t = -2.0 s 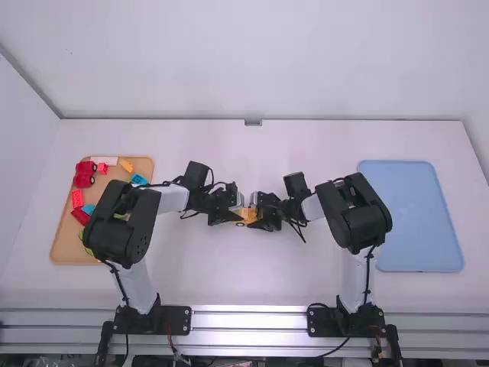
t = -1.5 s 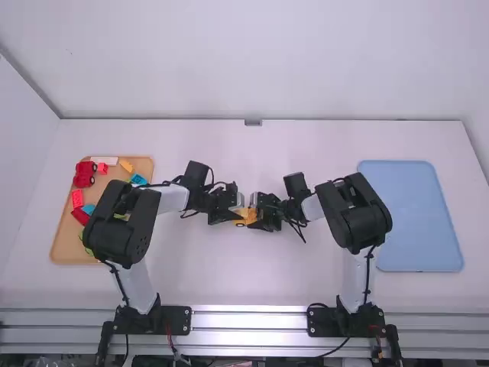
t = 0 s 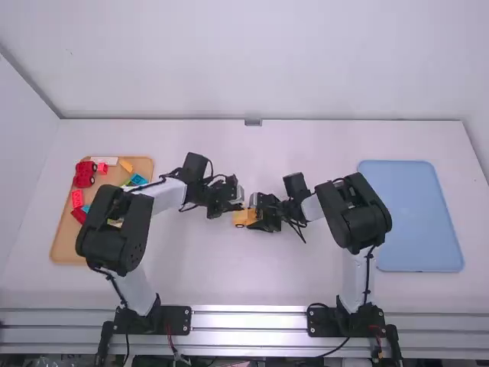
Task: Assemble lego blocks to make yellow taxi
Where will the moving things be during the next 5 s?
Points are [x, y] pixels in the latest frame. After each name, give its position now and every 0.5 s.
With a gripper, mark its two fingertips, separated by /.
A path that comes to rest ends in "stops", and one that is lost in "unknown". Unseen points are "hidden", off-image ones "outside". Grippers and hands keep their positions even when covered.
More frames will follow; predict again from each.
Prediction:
robot's left gripper: [242, 206]/[242, 208] [243, 215]/[243, 215] [241, 214]/[241, 214] [227, 174]/[232, 201] [181, 150]/[204, 169] [106, 191]/[136, 174] [73, 221]/[98, 192] [66, 231]/[92, 203] [90, 222]/[111, 216] [100, 225]/[116, 227] [105, 228]/[121, 231]
robot's right gripper: [248, 225]/[249, 210] [249, 225]/[249, 210] [248, 225]/[249, 209] [248, 228]/[249, 205] [264, 215]/[271, 187] [235, 196]/[243, 164] [217, 180]/[225, 145] [216, 180]/[223, 146] [217, 178]/[224, 144] [218, 176]/[226, 142] [224, 172]/[233, 138]

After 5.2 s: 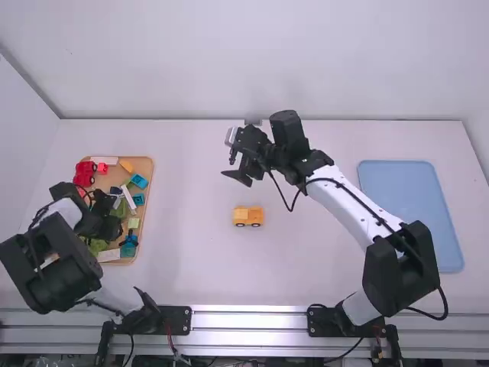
yellow lego brick: [116, 230] hidden hidden hidden hidden hidden hidden hidden [237, 164] [244, 163] [249, 163]
robot's left gripper: [108, 231]/[122, 233] [111, 234]/[123, 235] [113, 235]/[123, 236] [111, 235]/[122, 236] [113, 233]/[124, 234] [116, 234]/[122, 234] [129, 180]/[136, 182] [192, 162]/[197, 166] [227, 163]/[232, 168] [241, 163]/[246, 167] [244, 163]/[249, 167]
robot's right gripper: [223, 171]/[233, 138] [223, 170]/[232, 136] [223, 169]/[233, 136] [224, 168]/[234, 135] [224, 168]/[234, 135] [225, 168]/[235, 135] [238, 157]/[252, 130] [237, 160]/[247, 137] [240, 168]/[254, 149] [242, 166]/[251, 154] [242, 163]/[247, 158]

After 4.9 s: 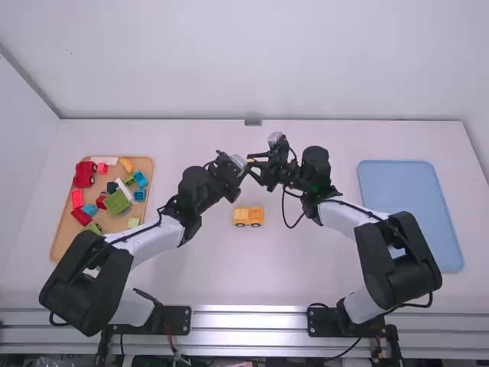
yellow lego brick: [249, 163] [250, 166] [255, 172] [251, 175] [251, 174] [246, 174] [264, 182] [280, 213] [283, 217] stops
robot's left gripper: [244, 163]/[249, 167] [239, 157]/[261, 181] [247, 160]/[252, 188] [251, 173]/[251, 188] [251, 176]/[251, 183] [245, 176]/[247, 182] [259, 183]/[263, 190] [277, 211]/[278, 219] [277, 210]/[277, 218] [278, 207]/[279, 222] [273, 194]/[273, 223]
robot's right gripper: [242, 163]/[247, 158] [244, 166]/[248, 160] [251, 173]/[252, 165] [250, 176]/[249, 167] [249, 177]/[249, 168] [261, 165]/[277, 143] [305, 159]/[340, 152] [330, 172]/[369, 172] [325, 172]/[363, 171] [324, 172]/[361, 170] [317, 175]/[352, 165]

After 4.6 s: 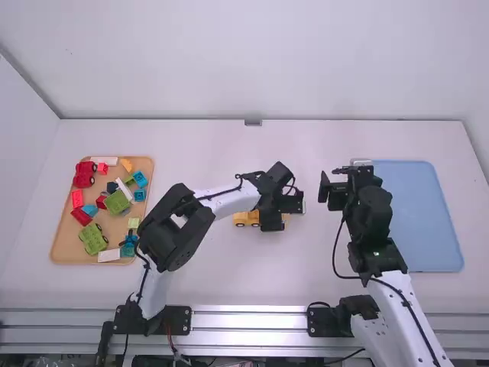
yellow lego brick: [281, 217] [281, 217] [281, 217] [280, 216] [280, 216] [280, 215] [274, 209] [264, 208] [256, 212] stops
robot's left gripper: [278, 201]/[279, 227] [267, 183]/[268, 212] [227, 152]/[238, 183] [227, 186]/[230, 217] [233, 195]/[233, 225] [233, 197]/[234, 226] [248, 205]/[248, 233] [250, 211]/[250, 225] stops
robot's right gripper: [324, 172]/[361, 170] [315, 174]/[348, 162] [290, 188]/[307, 164] [285, 211]/[292, 183] [282, 224]/[284, 200] [280, 219]/[280, 210] [277, 213]/[278, 206] [260, 216]/[260, 208] [256, 217]/[256, 209] [259, 219]/[258, 203] [249, 214]/[249, 214]

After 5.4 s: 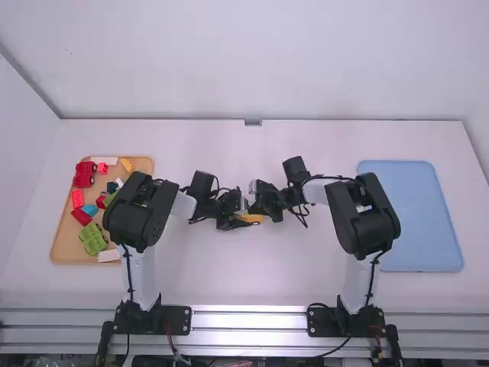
robot's left gripper: [249, 208]/[250, 224] [250, 208]/[250, 223] [249, 199]/[251, 225] [217, 163]/[228, 188] [115, 146]/[152, 146] [60, 175]/[95, 152] [35, 185]/[66, 157] [54, 155]/[87, 137] [99, 132]/[132, 122] [96, 150]/[126, 137] [106, 164]/[123, 155]
robot's right gripper: [250, 212]/[250, 212] [260, 210]/[261, 194] [263, 191]/[268, 164] [247, 182]/[255, 155] [211, 173]/[215, 141] [188, 186]/[188, 150] [182, 183]/[185, 147] [191, 173]/[197, 138] [192, 171]/[199, 136] [193, 171]/[200, 137] [195, 170]/[203, 137]

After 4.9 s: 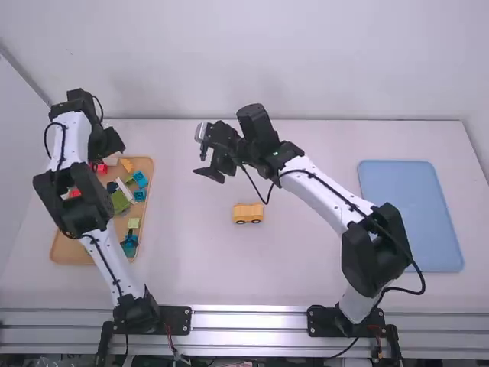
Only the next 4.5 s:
yellow sloped lego brick: [126, 165] [126, 165] hidden hidden hidden hidden hidden [191, 154] [204, 156] [224, 156]
robot's left gripper: [103, 160]/[120, 151] [116, 173]/[128, 167] [125, 171]/[136, 165] [127, 175]/[137, 168] [124, 171]/[134, 165] [127, 171]/[132, 168] [120, 166]/[125, 163] [165, 146]/[171, 147] [205, 162]/[210, 166] [220, 159]/[225, 163]
robot's right gripper: [195, 170]/[203, 136] [196, 171]/[203, 138] [196, 171]/[204, 138] [198, 170]/[206, 137] [199, 171]/[206, 138] [199, 171]/[206, 138] [208, 162]/[219, 131] [213, 157]/[228, 131] [228, 149]/[243, 125] [234, 153]/[252, 129]

